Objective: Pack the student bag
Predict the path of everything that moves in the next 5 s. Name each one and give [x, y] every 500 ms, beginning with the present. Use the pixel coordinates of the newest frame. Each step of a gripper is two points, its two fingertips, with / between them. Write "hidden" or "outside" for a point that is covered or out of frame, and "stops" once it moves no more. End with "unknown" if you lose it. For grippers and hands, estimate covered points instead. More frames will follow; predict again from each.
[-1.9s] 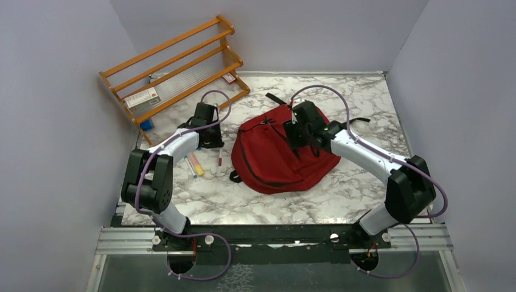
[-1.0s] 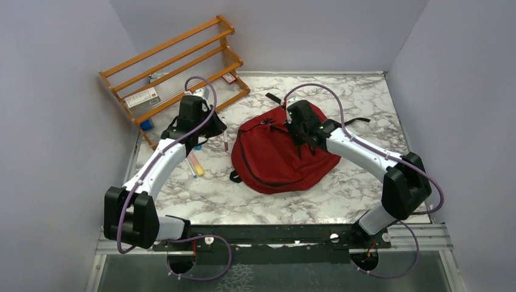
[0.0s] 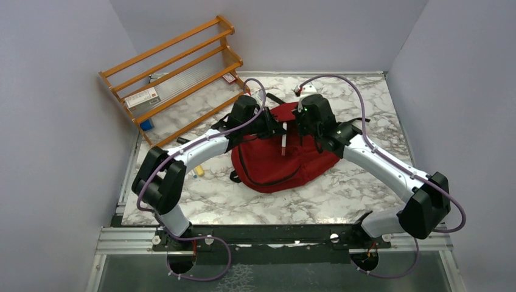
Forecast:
white marker with red cap: [284, 139] [290, 138] [294, 138] stops
robot's left gripper: [285, 132]/[286, 132] [292, 132]/[292, 132] [295, 125]/[296, 125] [294, 126]/[300, 122] [291, 126]/[298, 123] [276, 136]/[283, 135] [217, 139]/[226, 135] [189, 145]/[202, 137] [182, 143]/[194, 135] [185, 146]/[194, 140] [197, 142]/[200, 140]
robot's right gripper: [299, 121]/[299, 121] [298, 124]/[298, 124] [295, 132]/[295, 132] [295, 133]/[295, 133] [297, 132]/[297, 132] [300, 129]/[300, 129] [300, 129]/[300, 129] [301, 132]/[301, 132] [302, 135]/[302, 135] stops

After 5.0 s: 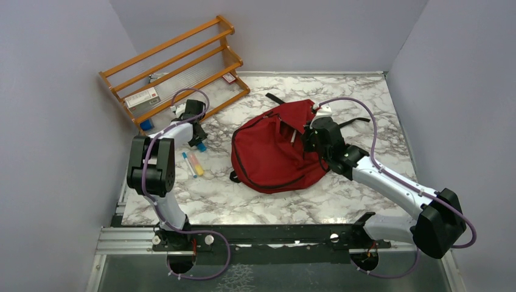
black highlighter with blue cap: [197, 141] [211, 127] [246, 127] [273, 135] [285, 140] [293, 136] [296, 138] stops
robot's left gripper: [196, 142]/[200, 140] [209, 128]/[213, 126] [243, 123]/[246, 122] [273, 135]/[277, 134] [285, 141]/[288, 140] [292, 135]/[296, 134] [295, 134]/[302, 132] [293, 134]/[301, 133] [269, 135]/[278, 134] [223, 146]/[233, 144] [194, 159]/[202, 155]

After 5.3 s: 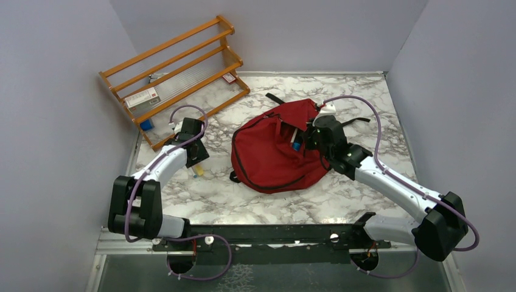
yellow and peach highlighter: [196, 164] [197, 163] [201, 160] [216, 153] [244, 144] [269, 139] [285, 144] [295, 141] [300, 139] hidden hidden
robot's left gripper: [195, 162]/[203, 158] [195, 163]/[202, 159] [200, 160]/[203, 159] [212, 138]/[215, 137] [244, 135]/[247, 134] [271, 139]/[274, 139] [287, 145]/[289, 145] [296, 139]/[299, 139] [303, 135]/[306, 134] [301, 136]/[307, 134] [288, 141]/[295, 141]

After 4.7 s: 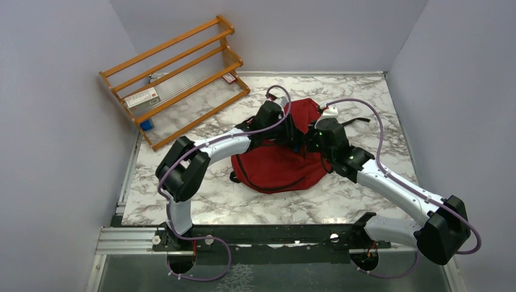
white pen with blue cap: hidden [189, 165] [189, 165] [189, 165] [189, 165] [189, 165] [193, 163] [216, 139] [259, 135] [286, 152] [295, 147]
robot's left gripper: [296, 140]/[302, 139] [276, 138]/[283, 138] [213, 122]/[223, 118] [179, 140]/[191, 132] [182, 158]/[190, 152] [185, 165]/[191, 161] [191, 161]/[191, 160] [208, 131]/[208, 131] [261, 129]/[261, 129] [287, 148]/[287, 148] [297, 141]/[297, 141]

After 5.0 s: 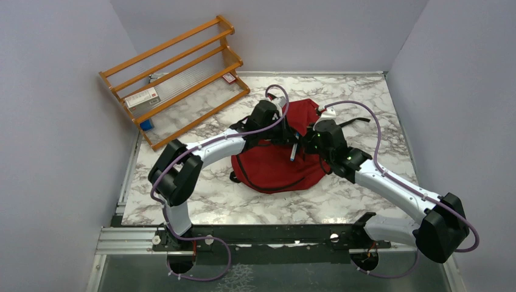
robot's left gripper: [297, 141]/[297, 141] [305, 135]/[305, 135] [304, 136]/[309, 135] [293, 137]/[298, 137] [269, 134]/[276, 133] [258, 131]/[266, 130] [255, 132]/[263, 131] [257, 132]/[265, 131] [259, 132]/[267, 132] stops
robot's right gripper: [302, 139]/[302, 139] [301, 139]/[301, 139] [301, 139]/[301, 139] [301, 139]/[301, 139] [296, 149]/[296, 149] [292, 147]/[295, 146] [280, 118]/[287, 117] [277, 115]/[284, 113] [271, 120]/[278, 118] [274, 121]/[274, 121] [278, 119]/[278, 119]

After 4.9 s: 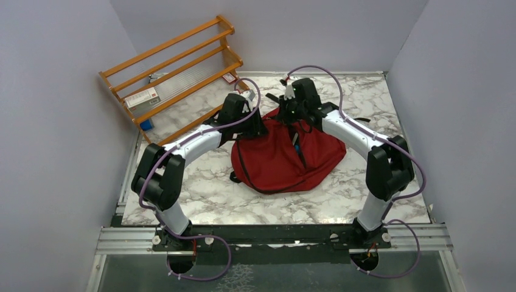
robot's left gripper: [261, 132]/[267, 131] [261, 135]/[267, 135] [262, 132]/[269, 132] [259, 121]/[266, 120] [260, 120]/[267, 120] [263, 120]/[270, 120] [268, 126]/[276, 126] [265, 130]/[273, 130] [262, 131]/[270, 130] [264, 133]/[272, 133] [267, 143]/[274, 143]
robot's right gripper: [277, 118]/[277, 118] [280, 119]/[285, 118] [300, 136]/[303, 136] [304, 163]/[306, 163] [302, 166]/[305, 166] [300, 142]/[303, 142] [288, 134]/[289, 134] [276, 139]/[282, 136] [278, 136]/[285, 133] [280, 112]/[288, 111] [274, 118]/[281, 118]

